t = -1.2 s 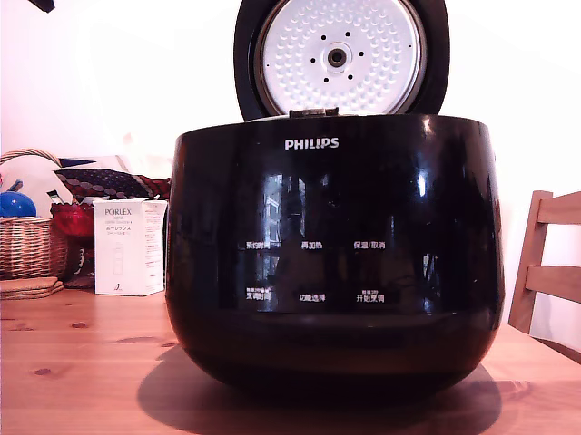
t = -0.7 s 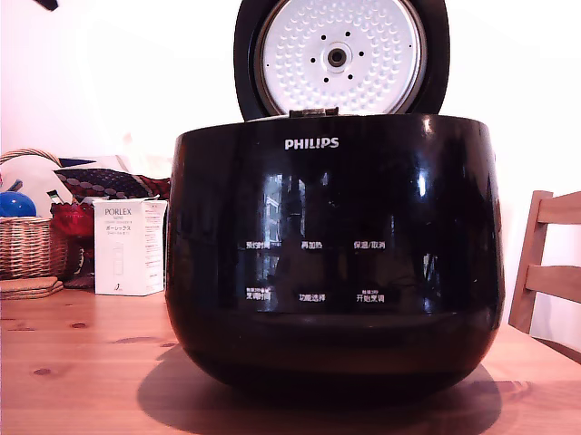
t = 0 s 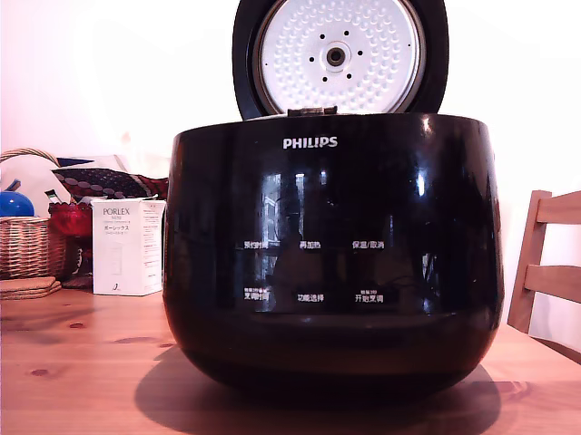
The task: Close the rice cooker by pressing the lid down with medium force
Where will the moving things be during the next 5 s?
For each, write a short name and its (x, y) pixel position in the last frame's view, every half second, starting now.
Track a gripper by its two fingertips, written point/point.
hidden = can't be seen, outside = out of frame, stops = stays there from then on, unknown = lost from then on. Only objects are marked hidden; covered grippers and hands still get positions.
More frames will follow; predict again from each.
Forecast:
black rice cooker lid: (340, 51) (340, 50) (337, 47) (335, 45) (333, 45) (332, 48) (332, 52) (331, 63) (333, 69) (334, 69) (335, 79)
black robot gripper: outside outside outside outside outside outside outside (252, 22)/(265, 16) (249, 60)/(263, 53) (234, 60)/(249, 54) (243, 62)/(259, 55)

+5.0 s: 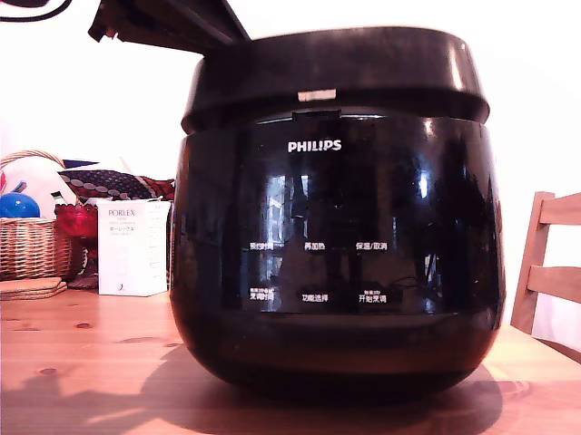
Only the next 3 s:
black rice cooker lid: (335, 79) (336, 85) (336, 86) (336, 87) (336, 88) stops
black robot gripper: (243, 62)/(259, 55) (247, 68)/(262, 63) (253, 68)/(268, 63) (260, 66)/(276, 62) (269, 67)/(285, 63) (272, 71)/(289, 66) (240, 78)/(255, 73)

